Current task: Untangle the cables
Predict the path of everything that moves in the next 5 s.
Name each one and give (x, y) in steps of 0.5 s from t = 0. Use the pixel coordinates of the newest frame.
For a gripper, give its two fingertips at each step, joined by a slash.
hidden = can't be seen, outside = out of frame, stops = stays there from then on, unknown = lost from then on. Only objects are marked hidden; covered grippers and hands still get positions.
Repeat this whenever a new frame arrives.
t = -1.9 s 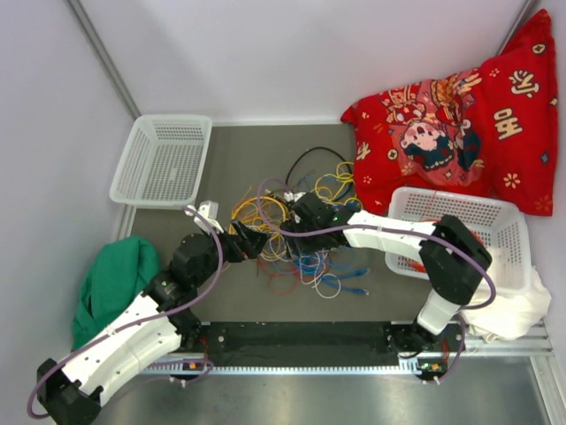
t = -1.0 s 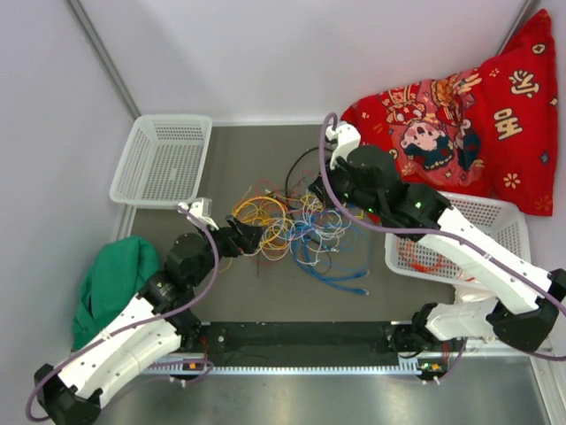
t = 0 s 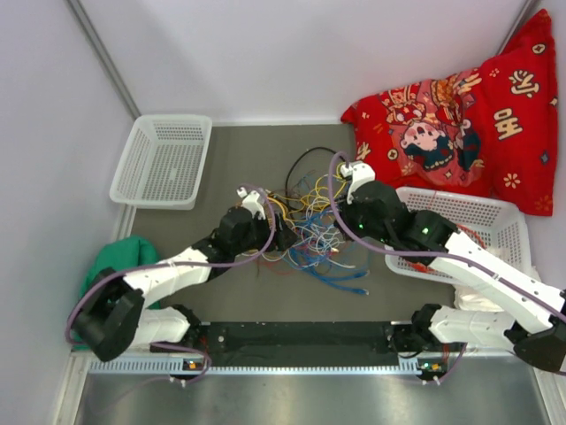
thin light blue wire: (306, 239) (306, 239) (299, 213) (283, 180) (290, 193) (294, 210) (294, 217) (294, 217) (295, 214) (273, 162) (212, 144)
thin light blue wire: (323, 251) (323, 251) (323, 251) (317, 257) (317, 258) (315, 261) stops
thin white wire: (311, 239) (311, 239) (303, 239) (290, 242) (290, 243) (289, 247) stops
thin red wire: (292, 254) (292, 254) (290, 248) (287, 233) (288, 239) (293, 252) (296, 259) stops
robot's left gripper: (280, 237)/(299, 237) (313, 250)/(318, 250) (301, 199)/(301, 199) (282, 148)/(282, 148) (285, 157)/(285, 157) (267, 186)/(297, 196) (261, 204)/(287, 207) (282, 217)/(306, 222) (298, 229)/(298, 229) (280, 160)/(280, 160) (238, 89)/(238, 89)
robot's right gripper: (336, 222)/(336, 222) (339, 223)/(339, 223) (337, 226)/(360, 218) (315, 215)/(338, 206) (301, 192)/(320, 180) (319, 192)/(342, 184) (330, 206)/(353, 201) (333, 213)/(355, 209) (334, 215)/(356, 210) stops

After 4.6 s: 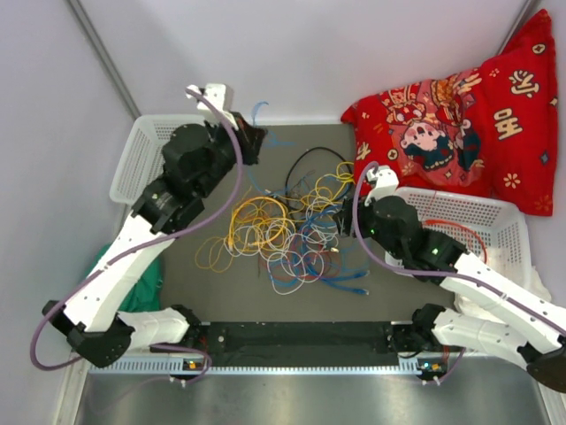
thick blue ethernet cable: (322, 259) (322, 259) (322, 259) (322, 259) (322, 259) (322, 259) (325, 257) (333, 240) (319, 207) (317, 221) (317, 222)
thin light blue wire: (265, 143) (192, 144) (119, 144) (173, 165) (177, 155) stops
thin light blue wire: (314, 264) (314, 264) (314, 264) (314, 264) (314, 264) (314, 264) (313, 263) (312, 260) (325, 259) (333, 268) (333, 268)
thin white wire: (288, 250) (288, 250) (288, 250) (288, 250) (288, 250) (288, 250) (289, 250) (292, 245) (300, 228) (302, 232) (302, 232)
thin red wire: (296, 259) (296, 259) (296, 259) (296, 259) (296, 259) (296, 259) (298, 259) (304, 256) (308, 258) (308, 264) (308, 264)
black cable: (318, 175) (318, 175) (318, 175) (318, 175) (318, 175) (318, 175) (319, 175) (319, 175) (317, 184) (318, 193) (318, 193)
thin yellow cable: (329, 188) (329, 188) (329, 188) (329, 188) (329, 188) (329, 188) (331, 185) (329, 181) (318, 182) (322, 188) (322, 187)
robot's left gripper: (265, 129)/(265, 129) (229, 89)/(229, 89) (145, 116)/(145, 116) (164, 136)/(165, 134) (188, 145)/(214, 129) (243, 203)/(271, 196) (232, 229)/(258, 219) (228, 232)/(254, 222) (234, 212)/(258, 207) (269, 192)/(285, 194) (300, 195)/(306, 196)
robot's right gripper: (336, 214)/(357, 209) (338, 217)/(360, 212) (331, 219)/(352, 213) (324, 227)/(346, 221) (322, 232)/(346, 226) (311, 247)/(335, 241) (292, 234)/(312, 231) (309, 230)/(309, 230) (316, 202)/(316, 202) (313, 224)/(313, 224) (313, 226)/(313, 226)

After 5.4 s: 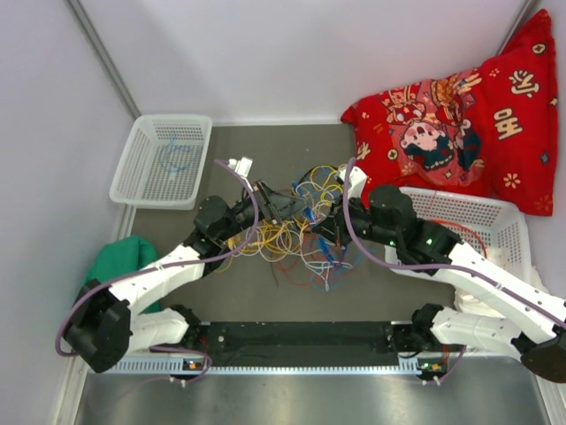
thick blue ethernet cable: (318, 227) (318, 227) (318, 226) (318, 214) (300, 199) (296, 197) (295, 195) (296, 190) (312, 194) (313, 191) (310, 197)
thin white wire: (302, 232) (302, 232) (302, 232) (302, 232) (302, 241) (304, 245) (304, 246) (305, 247) stops
thin red wire: (308, 264) (308, 264) (308, 264) (308, 264) (306, 268) (305, 270) (305, 270) (307, 271) (313, 275) stops
robot's left gripper: (307, 200)/(310, 201) (293, 199)/(302, 202) (302, 214)/(308, 212) (312, 204)/(313, 203) (301, 191)/(301, 191) (297, 189)/(297, 189) (297, 187)/(297, 187) (280, 181)/(300, 186) (281, 214)/(296, 224) (297, 214)/(304, 228) (309, 221)/(312, 229)
robot's right gripper: (313, 227)/(313, 227) (313, 227)/(313, 227) (313, 227)/(313, 227) (313, 227)/(313, 227) (319, 221)/(341, 208) (301, 206)/(309, 199) (289, 220)/(300, 209) (294, 217)/(294, 217) (309, 206)/(309, 206) (305, 204)/(305, 204) (302, 207)/(302, 207)

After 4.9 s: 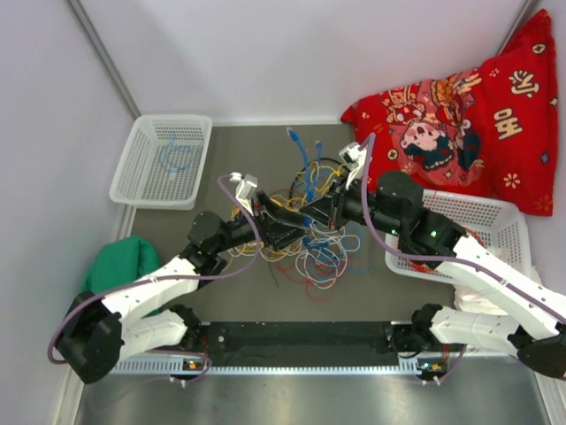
thick blue ethernet cable: (310, 192) (310, 217) (288, 201) (252, 180) (266, 179) (261, 172) (202, 157) (168, 137) (145, 116) (156, 137) (160, 148)
robot's left gripper: (307, 218)/(311, 229) (310, 229)/(310, 229) (293, 210)/(293, 210) (251, 167)/(251, 167) (280, 183)/(280, 183) (290, 184)/(290, 184) (192, 134)/(192, 134) (164, 120)/(164, 120) (149, 85)/(149, 85) (171, 131)/(171, 131) (173, 147)/(173, 147)
robot's right gripper: (302, 207)/(302, 207) (296, 211)/(312, 200) (318, 205)/(341, 194) (335, 208)/(360, 201) (296, 215)/(310, 206) (286, 214)/(297, 205) (311, 216)/(332, 206) (314, 222)/(335, 212) stops

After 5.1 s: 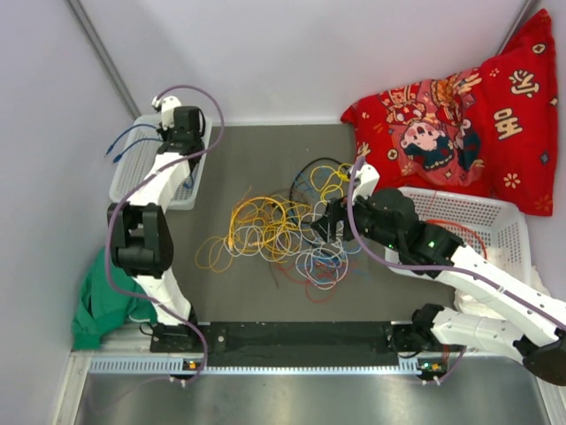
thick blue ethernet cable: (159, 149) (164, 146) (164, 156) (179, 166) stops
thin light blue wire: (336, 258) (336, 258) (336, 258) (336, 258) (336, 258) (333, 259) (326, 262) (323, 238) stops
thin white wire: (309, 250) (309, 250) (309, 250) (309, 250) (309, 250) (307, 250) (303, 250) (306, 225) (314, 224) (317, 224) (323, 220)
thin red wire: (314, 276) (314, 276) (314, 276) (314, 276) (314, 276) (313, 275) (309, 273) (313, 249) (323, 247) (330, 244) (339, 237)
robot's left gripper: (170, 146)/(170, 146) (183, 142)/(183, 142) (177, 156)/(177, 156) (171, 144)/(200, 135) (252, 187)/(277, 184) (292, 234)/(313, 239) (284, 231)/(305, 237) (273, 221)/(294, 226) (281, 227)/(297, 234) (292, 210)/(304, 222) (295, 233)/(306, 240)
robot's right gripper: (313, 223)/(335, 213) (313, 223)/(335, 213) (315, 226)/(336, 216) (314, 226)/(336, 216) (321, 238)/(343, 232) (322, 258)/(348, 253) (331, 258)/(331, 258) (321, 210)/(321, 210) (331, 211)/(331, 211) (336, 218)/(336, 218) (347, 207)/(347, 207)

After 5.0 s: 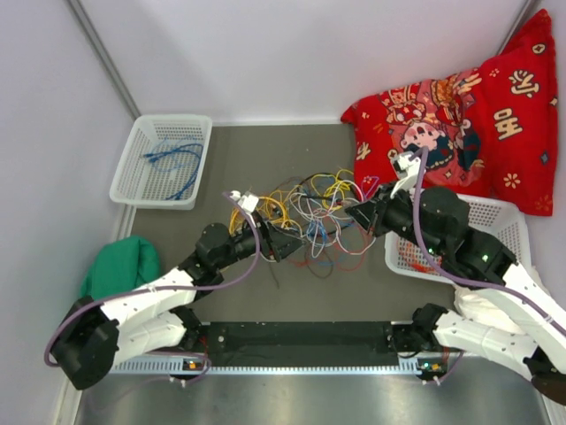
thin light blue wire: (325, 236) (325, 236) (325, 232) (325, 232) (324, 230) (323, 237) (323, 237) (323, 237) (325, 234) (331, 228) (336, 221)
coiled orange-yellow cable: (261, 220) (261, 220) (259, 220) (259, 221) (261, 222) (264, 225) (262, 227) (262, 228) (262, 229) (263, 231) (264, 234)
thin white wire: (324, 220) (324, 218) (325, 212) (324, 213) (313, 219) (293, 241) (296, 248) stops
thin red wire: (340, 236) (338, 236) (336, 228) (332, 230) (317, 237) (289, 244) (289, 254) (290, 255) (294, 254) (300, 252) (305, 251)
robot's left gripper: (296, 234)/(307, 240) (310, 232)/(318, 241) (306, 242)/(324, 244) (319, 223)/(330, 225) (317, 222)/(317, 222) (282, 215)/(282, 215) (286, 225)/(286, 225) (289, 227)/(289, 227) (245, 217)/(276, 220) (221, 196)/(251, 193) (285, 175)/(307, 191)
robot's right gripper: (348, 206)/(348, 206) (345, 206)/(345, 206) (342, 197)/(342, 197) (338, 199)/(338, 199) (346, 197)/(346, 197) (322, 216)/(349, 211) (312, 202)/(330, 196) (288, 208)/(292, 207) (312, 178)/(312, 178) (341, 154)/(341, 154) (328, 171)/(328, 171)

